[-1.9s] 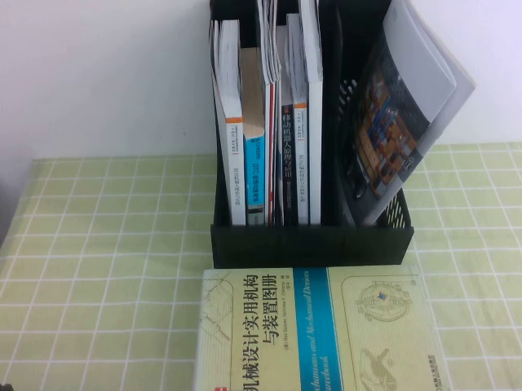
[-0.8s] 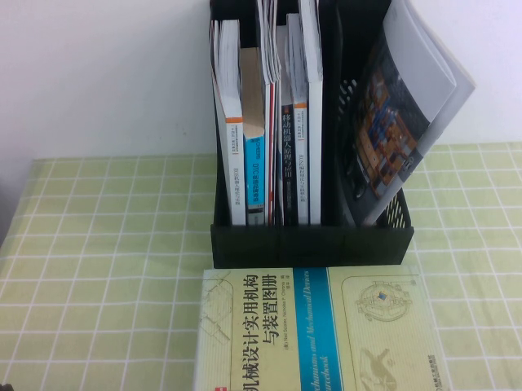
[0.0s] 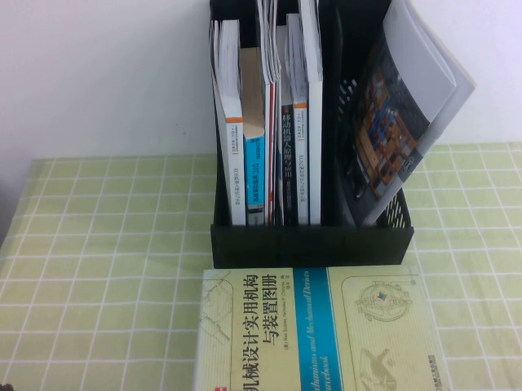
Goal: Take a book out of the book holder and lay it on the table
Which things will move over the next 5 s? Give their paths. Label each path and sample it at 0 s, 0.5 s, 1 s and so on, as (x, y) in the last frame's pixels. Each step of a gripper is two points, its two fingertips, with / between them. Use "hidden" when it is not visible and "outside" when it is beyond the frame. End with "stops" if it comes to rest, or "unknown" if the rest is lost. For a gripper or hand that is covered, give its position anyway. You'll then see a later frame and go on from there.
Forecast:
robot's left gripper: outside outside outside outside outside outside outside outside (58, 275)/(58, 275) (181, 178)/(181, 178) (266, 27)/(266, 27)
robot's right gripper: outside outside outside outside outside outside outside outside outside outside (487, 254)/(489, 254)

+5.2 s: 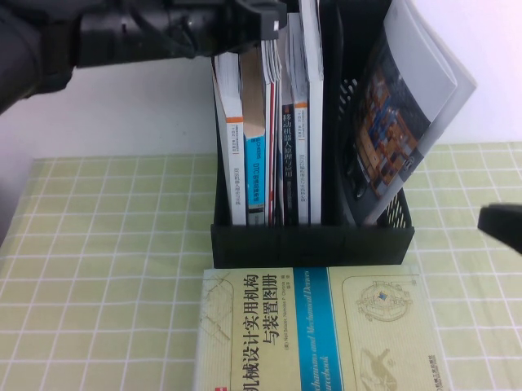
blue and white catalogue book: (313, 112) (314, 112) (314, 112) (316, 112) (316, 112) (322, 112) (328, 113) (334, 110) (356, 96) (391, 77) (396, 147)
robot's left gripper: (287, 8)/(287, 8) (297, 36)/(297, 36) (311, 4)/(311, 4) (306, 49)/(306, 49) (301, 53)/(301, 53) (317, 55)/(317, 55) (317, 55)/(317, 55) (319, 54)/(319, 54) (296, 56)/(296, 56) (249, 18)/(249, 18) (199, 5)/(199, 5)
robot's right gripper: (480, 217)/(484, 216) (353, 159)/(358, 157) (343, 166)/(348, 164) (352, 146)/(357, 144) (314, 117)/(342, 104) (312, 106)/(340, 96) (326, 96)/(350, 89) (321, 97)/(332, 93) outside outside (359, 26)/(369, 9)

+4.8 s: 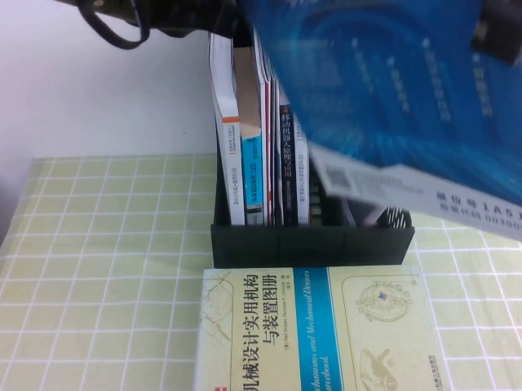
blue and white catalogue book: (404, 69) (383, 263) (383, 329) (368, 326) (354, 303) (318, 257) (334, 376) (334, 362) (365, 287) (404, 203) (383, 244)
robot's left gripper: (220, 7)/(220, 7) outside (181, 20)/(181, 20) (180, 25)/(180, 25) (176, 25)/(176, 25) (171, 35)/(171, 35) (164, 32)/(164, 32) (157, 46)/(157, 46) (138, 29)/(138, 29) (138, 25)/(138, 25) (122, 27)/(122, 27)
robot's right gripper: outside (367, 206)/(370, 188) (376, 257)/(378, 244) (306, 246)/(307, 234) (305, 244)/(304, 230) (350, 227)/(346, 205) (311, 297)/(306, 278) (360, 281)/(355, 256) (413, 232)/(412, 212) (468, 90)/(478, 74) (303, 269)/(309, 258)

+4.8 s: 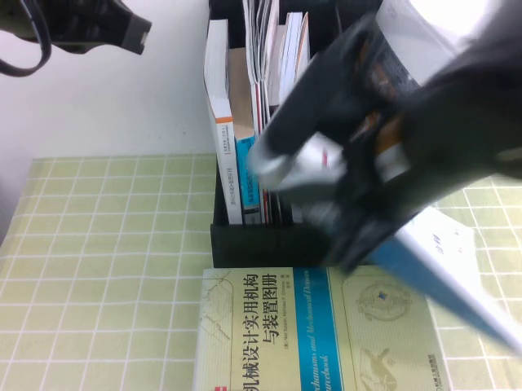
blue and white catalogue book: (391, 230) (370, 265) (348, 300) (325, 336) (314, 357) stops
robot's left gripper: (129, 26)/(129, 26) (118, 26)/(118, 26) (118, 25)/(118, 25) (118, 27)/(118, 27) (113, 104)/(113, 104) (53, 296)/(53, 296) outside outside outside outside (16, 373)/(16, 373)
robot's right gripper: (348, 212)/(355, 199) (271, 315)/(275, 303) (230, 347)/(232, 333) (216, 359)/(225, 303) (317, 289)/(318, 279) (421, 193)/(421, 192) outside outside stops

